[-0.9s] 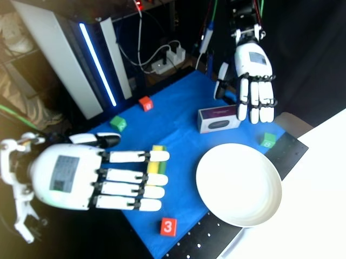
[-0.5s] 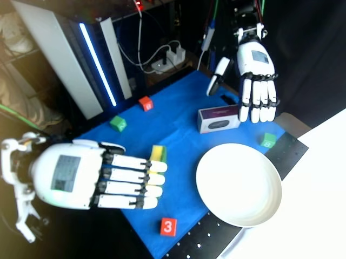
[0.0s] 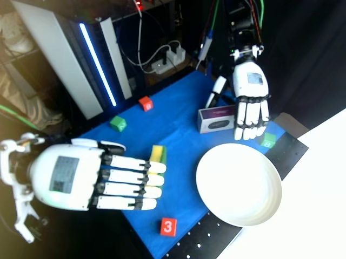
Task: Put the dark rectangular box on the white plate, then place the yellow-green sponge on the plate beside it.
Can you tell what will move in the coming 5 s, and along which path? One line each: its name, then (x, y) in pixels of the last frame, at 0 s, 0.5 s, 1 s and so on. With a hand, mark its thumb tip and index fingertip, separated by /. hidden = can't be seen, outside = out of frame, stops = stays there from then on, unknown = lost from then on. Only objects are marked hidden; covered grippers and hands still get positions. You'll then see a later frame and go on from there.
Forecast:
dark purple rectangular box: (220, 119) (226, 113) (252, 135) (266, 150) (267, 163) (246, 187) stops
yellow-green sponge: (156, 171) (156, 171) (156, 171) (156, 171) (156, 171) (156, 171) (156, 171) (156, 171) (162, 164) (169, 157) (201, 151)
left robot hand: (124, 149)/(165, 168) (125, 146)/(168, 167) (130, 150)/(171, 169) (139, 145)/(182, 162) (146, 142)/(190, 156) (146, 142)/(191, 156) (145, 145)/(190, 156) (141, 146)/(186, 160) (148, 150)/(188, 161) (155, 154)/(190, 163) (189, 150)/(224, 157)
right robot hand: (208, 109)/(237, 139) (223, 104)/(242, 120) (246, 124)/(280, 140) (256, 143)/(285, 157) (259, 153)/(285, 171) (247, 153)/(287, 182) (231, 128)/(277, 158) (215, 91)/(262, 105) (210, 89)/(253, 103) (205, 87)/(244, 100) (203, 86)/(241, 99)

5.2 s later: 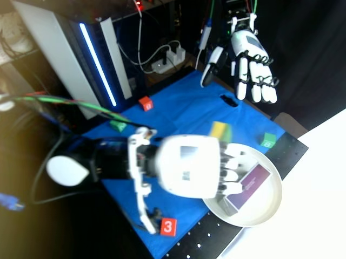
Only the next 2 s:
yellow-green sponge: (217, 148) (228, 165) (228, 171) stops
left robot hand: (205, 148)/(241, 154) (218, 137)/(279, 152) (208, 129)/(279, 137) (137, 118)/(205, 113) (118, 119)/(158, 120)
right robot hand: (203, 86)/(241, 99) (205, 88)/(241, 100) (206, 84)/(244, 95) (207, 67)/(256, 63) (203, 57)/(256, 48)

